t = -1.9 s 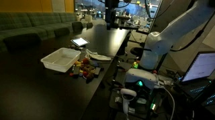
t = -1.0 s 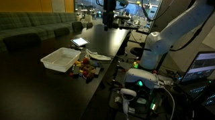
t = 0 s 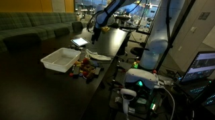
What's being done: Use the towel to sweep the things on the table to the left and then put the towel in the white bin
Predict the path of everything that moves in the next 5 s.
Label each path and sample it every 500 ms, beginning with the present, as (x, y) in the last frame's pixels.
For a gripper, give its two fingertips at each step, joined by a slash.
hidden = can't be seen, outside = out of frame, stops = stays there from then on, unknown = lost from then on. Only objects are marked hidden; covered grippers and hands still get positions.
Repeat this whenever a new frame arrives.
white towel: (97, 56) (97, 56) (97, 56) (97, 56) (97, 56) (98, 56) (100, 56) (102, 56) (104, 56) (104, 59) (104, 61)
gripper: (96, 40)/(93, 44) (95, 47)/(91, 50) (95, 50)/(92, 53) (97, 54)/(93, 56) (98, 57)/(94, 59) (97, 58)/(94, 59) (97, 58)/(97, 58) (101, 55)/(100, 55) (105, 52)/(104, 53) (105, 57)/(104, 57) (105, 60)/(104, 61)

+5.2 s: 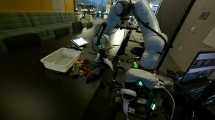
white towel: (104, 62) (104, 69) (100, 76) (94, 82) (87, 88) (84, 87) (88, 75) (93, 62) (93, 56) (94, 50) (94, 48)
red plush radish with green leaves: (88, 61) (88, 61) (87, 62) (87, 61) (87, 61) (87, 61) (87, 61) (88, 61) (89, 60) (91, 59) (91, 59)
brown plush animal: (89, 72) (87, 73) (83, 74) (78, 77) (73, 79) stops
blue sponge: (95, 65) (94, 66) (90, 68) (87, 70) (83, 71) stops
gray eraser block: (97, 72) (98, 76) (93, 81) (84, 89) (74, 98) (71, 100) stops
black eraser block: (101, 67) (100, 72) (95, 78) (87, 85) (80, 93) (77, 95) stops
gray eraser block: (76, 72) (75, 72) (69, 73) (63, 74) (57, 75) stops
small red toy fruit: (85, 74) (83, 74) (78, 77) (73, 79) (68, 81) stops
orange ring bead: (93, 71) (92, 72) (88, 75) hidden hidden hidden (78, 81) stops
gripper: (105, 62)/(104, 62) (105, 69)/(104, 69) (99, 74)/(98, 75) (88, 80)/(87, 80) (80, 87)/(78, 88) (76, 86)/(75, 86) (87, 68)/(86, 68) (95, 55)/(94, 55) (95, 48)/(94, 49) (94, 45)/(93, 45) (96, 40)/(95, 40)

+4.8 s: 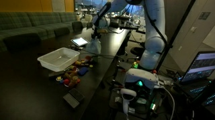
white towel: (94, 46) (93, 50) (93, 54) (93, 57) (91, 60) (86, 65) (81, 72) (75, 79) (72, 79) (70, 79) (76, 65)
red plush radish with green leaves: (91, 59) (92, 59) (92, 59) (92, 62) (89, 65) (84, 72) (78, 80) (72, 88) (69, 91) (66, 95) (67, 94)
brown plush animal: (72, 79) (72, 79) (72, 79) (72, 79) (72, 79) (65, 83) (55, 89) (45, 93) (42, 93) (39, 94) (39, 94)
blue sponge: (83, 71) (83, 71) (83, 71) (83, 71) (82, 73) (76, 80) (66, 91) (54, 99) (49, 102) (43, 104) (43, 105)
gray eraser block: (71, 100) (71, 100) (71, 100) (71, 100) (71, 100) (71, 101) (70, 104) (70, 108) stops
black eraser block: (77, 95) (77, 95) (77, 95) (77, 95) (77, 95) (77, 96) (75, 97) (72, 99) (71, 100) stops
gray eraser block: (56, 75) (56, 75) (56, 75) (56, 75) (56, 75) (55, 75) (52, 76) stops
small red toy fruit: (67, 82) (67, 82) (67, 82) (67, 82) (66, 82) (59, 85) (48, 90) (39, 91) (37, 91) (35, 91) (35, 91)
yellow and orange toy: (78, 63) (78, 63) (78, 63) (78, 63) (77, 63) (73, 65) (69, 67) hidden hidden (71, 68) hidden
orange ring bead: (78, 81) (78, 81) (78, 81) (78, 81) (78, 81) (72, 88) (62, 98) (56, 108) stops
gripper: (95, 41)/(94, 41) (95, 43)/(94, 43) (94, 52)/(93, 53) (94, 60)/(93, 61) (91, 63)/(90, 64) (85, 69)/(84, 70) (78, 77)/(77, 77) (71, 85)/(69, 86) (64, 91)/(62, 92) (65, 79)/(64, 79) (77, 60)/(76, 60)

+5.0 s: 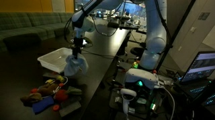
white towel: (76, 65) (86, 54) (86, 57) (86, 61) (83, 65) (80, 69) (76, 73) (72, 77) (67, 81) (69, 79) (77, 70)
brown plush animal: (39, 94) (39, 94) (39, 94) (39, 94) (39, 94) (39, 94) (39, 94) (34, 97) (29, 100) (26, 101) (26, 101)
blue sponge: (43, 105) (43, 105) (43, 105) (43, 105) (43, 105) (43, 105) (43, 105) (40, 107) (36, 111) (34, 112) (34, 112)
gray eraser block: (50, 76) (50, 76) (50, 76) (50, 76) (48, 77) (45, 78) (42, 80) (40, 80) (38, 80) stops
small red toy fruit: (35, 91) (35, 91) (35, 91) (35, 91) (35, 91) (35, 91) (35, 91) (31, 93) (26, 95) (24, 96) (24, 96)
yellow and orange toy: hidden (70, 68) (70, 68) (70, 68) (67, 69) (64, 70) (61, 71) (57, 74) (53, 76) (51, 77) (51, 77)
gripper: (77, 60)/(76, 60) (87, 49)/(86, 49) (86, 53)/(86, 53) (83, 60)/(82, 61) (80, 65)/(79, 65) (75, 70)/(74, 70) (69, 76)/(67, 76) (61, 83)/(59, 84) (55, 89)/(53, 90) (58, 80)/(57, 81) (75, 64)/(74, 65)

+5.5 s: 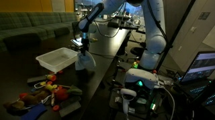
white towel: (85, 61) (84, 65) (81, 67) (76, 71) (69, 76) (60, 81) (55, 81) (59, 74) (71, 66) (82, 58) (85, 60)
yellow and orange toy: (51, 78) (51, 78) (51, 78) (51, 78) (51, 78) hidden hidden (45, 82) (46, 82) stops
gripper: (85, 56)/(84, 56) (81, 61)/(80, 62) (74, 69)/(73, 69) (67, 73)/(66, 74) (60, 78)/(59, 79) (52, 85)/(51, 86) (46, 84)/(46, 85) (57, 69)/(56, 70) (74, 58)/(74, 58) (84, 50)/(84, 51) (86, 53)/(85, 54)

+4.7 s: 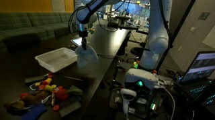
white towel: (86, 55) (84, 62) (80, 71) (69, 78) (61, 78) (61, 68) (63, 60) (68, 54) (69, 49) (60, 46) (55, 46)
gripper: (86, 50)/(85, 50) (84, 57)/(84, 57) (79, 71)/(79, 72) (69, 78)/(69, 79) (58, 76)/(58, 77) (56, 62)/(56, 63) (67, 53)/(67, 53) (76, 48)/(76, 48) (70, 44)/(69, 44) (57, 39)/(56, 39) (53, 42)/(52, 43)

